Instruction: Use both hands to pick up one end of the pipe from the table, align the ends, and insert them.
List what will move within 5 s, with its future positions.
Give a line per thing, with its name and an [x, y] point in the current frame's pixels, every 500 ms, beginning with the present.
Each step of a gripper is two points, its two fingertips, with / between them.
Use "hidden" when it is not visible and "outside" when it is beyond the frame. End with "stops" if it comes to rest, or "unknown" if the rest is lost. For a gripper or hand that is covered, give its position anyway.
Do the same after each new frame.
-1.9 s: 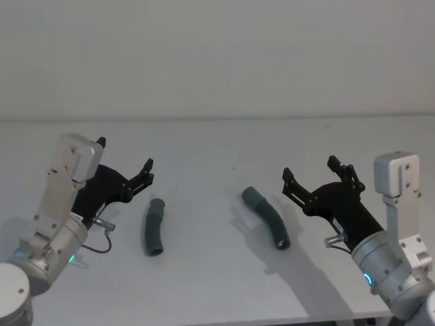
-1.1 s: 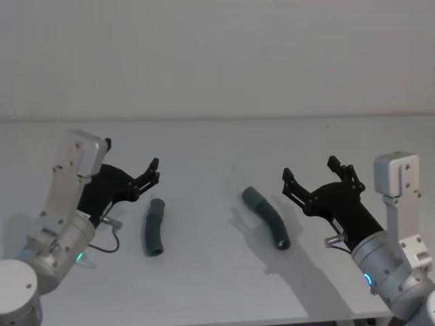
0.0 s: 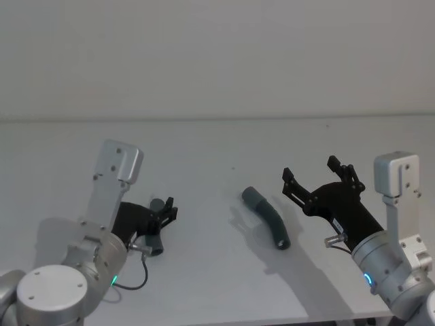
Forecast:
gray corrugated pipe with white connector: [154, 225] [154, 225] [154, 225] [154, 225] [154, 225] [159, 224] [159, 224] [160, 215] [163, 188] [167, 164] [163, 161]
left gripper: [127, 189]/[171, 198] [131, 199]/[173, 206] [135, 203]/[174, 209] [139, 205]/[174, 210] [143, 206]/[174, 211] [151, 207]/[171, 211] [152, 207]/[171, 211] [153, 199]/[172, 203] [156, 174]/[175, 180] [163, 149]/[181, 158] [165, 144]/[181, 157]
right gripper: [286, 170]/[332, 158] [286, 170]/[332, 158] [286, 170]/[332, 158] [286, 170]/[332, 158] [286, 170]/[332, 158] [286, 170]/[332, 158] [286, 170]/[332, 158] [286, 170]/[332, 158] [286, 170]/[331, 158] [269, 176]/[314, 162] [243, 188]/[288, 170]

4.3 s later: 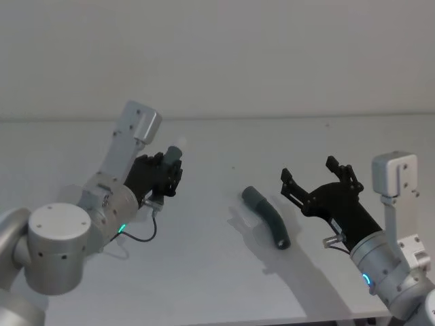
gray corrugated pipe with white connector: [167, 168] [167, 158] [158, 165] [148, 171] [136, 187] [122, 204] [122, 212] [125, 214] [126, 212] [127, 210] [127, 209]
gray corrugated pipe with gray socket: [269, 215] [269, 215] [269, 215] [269, 215] [269, 215] [269, 215] [269, 215] [269, 215] [270, 215] [272, 210] [275, 195]
left gripper: [160, 154]/[179, 162] [167, 141]/[184, 153] [163, 148]/[175, 162] [159, 155]/[166, 172] [148, 171]/[151, 189] [137, 189]/[135, 209] [137, 197]/[134, 217] [140, 199]/[137, 219] [141, 198]/[138, 217] [141, 195]/[139, 215] [142, 194]/[140, 214]
right gripper: [285, 170]/[330, 158] [245, 186]/[290, 168] [242, 192]/[285, 173] [239, 197]/[281, 178] [244, 203]/[284, 184] [251, 210]/[289, 190] [256, 214]/[292, 195] [258, 214]/[286, 200] [262, 213]/[279, 202] [266, 208]/[278, 199] [268, 193]/[279, 184]

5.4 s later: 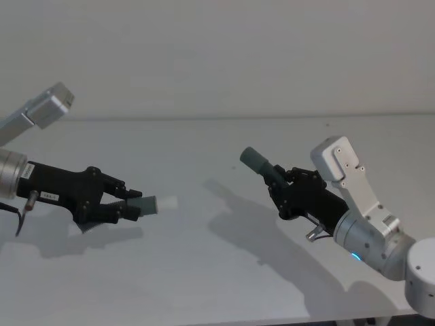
gray corrugated pipe with gray socket: [273, 178] [257, 173] [238, 181] [223, 201] [220, 213] [222, 216] [225, 216] [227, 213] [226, 210] [225, 209] [222, 207]
right gripper: [266, 177]/[277, 166] [249, 175]/[258, 161] [232, 186]/[238, 171] [220, 207]/[223, 192] [218, 219]/[219, 203] [221, 223]/[222, 207] [223, 223]/[224, 207] [223, 219]/[225, 204] [223, 217]/[225, 201] [222, 216]/[224, 200] [219, 214]/[221, 198]

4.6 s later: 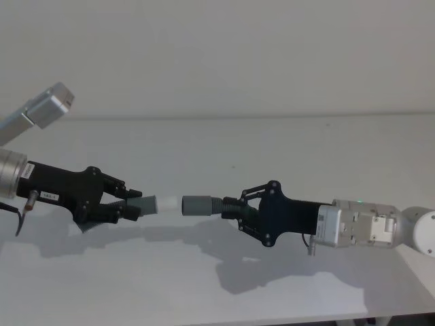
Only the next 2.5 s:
gray corrugated pipe with gray socket: [224, 209] [222, 206] [220, 204] [214, 209] [206, 219] [203, 221]
right gripper: [222, 215]/[224, 200] [219, 214]/[221, 198] [216, 212]/[219, 196] [211, 217]/[213, 202] [204, 228]/[205, 213] [200, 232]/[202, 217]

